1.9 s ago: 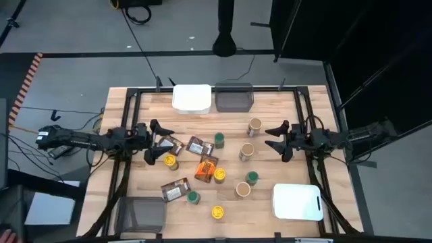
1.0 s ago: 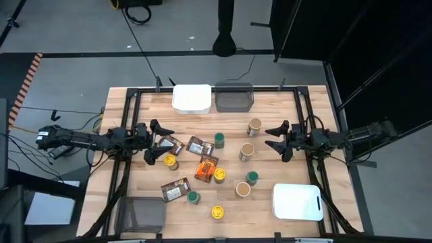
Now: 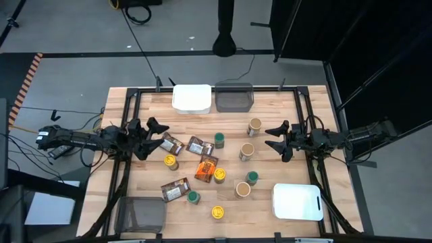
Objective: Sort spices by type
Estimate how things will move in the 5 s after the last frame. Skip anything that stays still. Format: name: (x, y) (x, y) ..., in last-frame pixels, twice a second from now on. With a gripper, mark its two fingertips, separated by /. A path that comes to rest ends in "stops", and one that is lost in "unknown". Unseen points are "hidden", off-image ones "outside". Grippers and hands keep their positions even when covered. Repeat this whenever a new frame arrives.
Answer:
yellow-lidded spice jar: (171, 163) (171, 163) (171, 163) (171, 163) (171, 163) (171, 163) (172, 163) (173, 163) (177, 164) (169, 174) (153, 200)
robot's left gripper: (170, 129)/(164, 141) (167, 112)/(163, 122) (170, 133)/(175, 145) (167, 142)/(171, 158) (168, 149)/(171, 165) (170, 153)/(173, 168) (172, 155)/(175, 169) (172, 156)/(173, 166) (176, 157)/(178, 166) (166, 166)/(169, 176) (148, 195)/(155, 203)
robot's right gripper: (264, 141)/(265, 131) (268, 136)/(267, 126) (283, 135)/(276, 126) (278, 138)/(272, 129) (274, 141)/(268, 132) stops

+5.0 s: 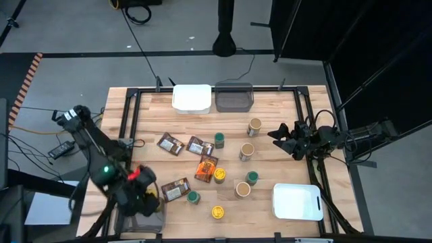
yellow-lidded spice jar: (153, 200) hidden (136, 205) (134, 206) stops
robot's left gripper: (148, 195)/(155, 203) (128, 197)/(136, 203) (128, 202)/(137, 208) (124, 201)/(133, 207) (126, 200)/(135, 207) (126, 203)/(137, 212) (132, 195)/(143, 205) (162, 165)/(173, 177) (157, 146)/(165, 162) (152, 148)/(156, 166) (152, 148)/(157, 166)
robot's right gripper: (272, 142)/(267, 134) (271, 138)/(267, 130) (271, 137)/(267, 130) (271, 134)/(267, 128) (270, 135)/(266, 130) (270, 136)/(266, 131) (271, 135)/(266, 130) (288, 117)/(284, 105) (248, 175)/(244, 162) (216, 218)/(212, 202) (216, 224)/(212, 206)

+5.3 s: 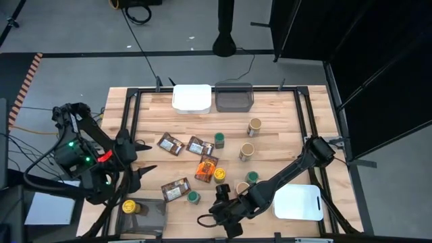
yellow-lidded spice jar: hidden hidden hidden hidden (176, 197) (161, 202) (159, 205) (157, 193) (158, 175) stops
robot's left gripper: (152, 148)/(157, 166) (153, 148)/(157, 166) (153, 148)/(157, 166) (152, 146)/(157, 164) (152, 145)/(156, 162) (151, 143)/(156, 161) (151, 143)/(156, 160) (150, 140)/(155, 157) (140, 156)/(140, 174) (145, 161)/(145, 178) (153, 160)/(153, 181)
robot's right gripper: (218, 222)/(214, 205) (217, 220)/(214, 204) (215, 217)/(214, 204) (192, 206)/(191, 192) (177, 206)/(176, 191) (162, 210)/(160, 196) (158, 210)/(157, 196) (156, 201)/(155, 187) (158, 179)/(157, 165) stops

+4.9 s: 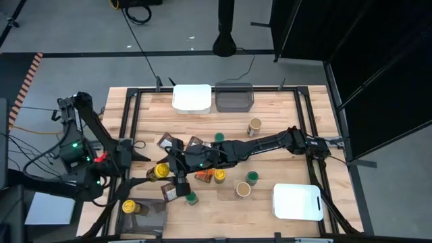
yellow-lidded spice jar: (158, 172) (158, 172) (158, 174) (159, 176) (160, 176) (160, 186) (152, 197) (150, 214) (152, 210) (146, 205) (147, 202)
robot's left gripper: (151, 161)/(151, 180) (159, 160)/(158, 182) (166, 168)/(163, 187) (165, 173)/(163, 185) (166, 171)/(164, 182) (165, 192)/(164, 203) (157, 188)/(157, 198) (156, 214)/(151, 227) (159, 208)/(149, 218) (154, 205)/(144, 213) (154, 202)/(144, 209)
robot's right gripper: (158, 179)/(157, 164) (158, 179)/(157, 164) (159, 181)/(157, 166) (159, 183)/(158, 168) (170, 170)/(169, 152) (196, 172)/(193, 156) (199, 183)/(197, 167) (201, 187)/(199, 171) (201, 187)/(199, 171) (200, 184)/(199, 169) (199, 182)/(199, 167)

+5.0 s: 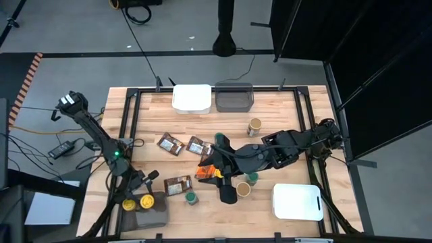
yellow-lidded spice jar: (147, 202) (151, 200) (155, 198) (158, 196) stops
robot's left gripper: (154, 202)/(144, 209) (161, 195)/(151, 204) (161, 193)/(149, 205) (175, 173)/(169, 190) (168, 158)/(163, 178) (161, 149)/(156, 169) stops
robot's right gripper: (199, 182)/(199, 167) (199, 182)/(199, 167) (198, 181)/(198, 166) (203, 174)/(203, 160) (198, 184)/(198, 171) (190, 199)/(187, 184) (184, 210)/(179, 192) (191, 205)/(187, 189) (191, 204)/(187, 189) (191, 203)/(187, 191) (189, 200)/(187, 190)

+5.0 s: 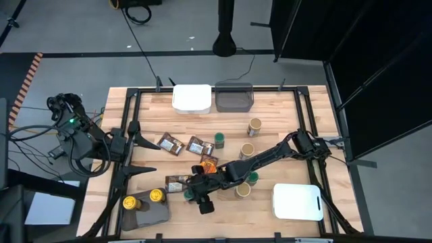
green-lidded spice jar: (190, 196) (191, 190) (209, 180) (247, 179) (272, 189) (286, 196) (289, 195) (284, 193) (281, 191) stops
robot's right gripper: (189, 200)/(187, 190) (186, 196)/(185, 186) (202, 188)/(200, 176) (246, 180)/(248, 168) (271, 194)/(275, 183) (284, 196)/(291, 189) (288, 192)/(296, 186) (282, 188)/(289, 183) (280, 189)/(287, 183) (277, 195)/(285, 188) (274, 191)/(282, 182)

